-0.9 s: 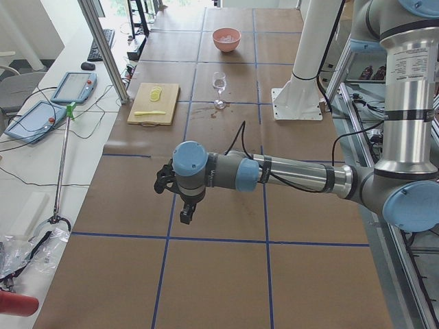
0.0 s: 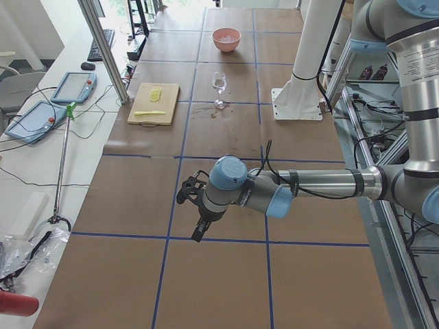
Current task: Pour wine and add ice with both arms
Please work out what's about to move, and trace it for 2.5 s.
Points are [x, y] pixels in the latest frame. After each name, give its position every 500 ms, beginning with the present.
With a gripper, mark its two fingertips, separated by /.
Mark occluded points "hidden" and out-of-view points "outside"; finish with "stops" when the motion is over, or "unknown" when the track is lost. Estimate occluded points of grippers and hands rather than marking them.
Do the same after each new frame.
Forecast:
robot's left gripper: [199, 236]/[211, 214] [189, 231]/[197, 208] [182, 224]/[190, 200] [177, 219]/[187, 197] [170, 230]/[181, 208] [176, 235]/[187, 212]

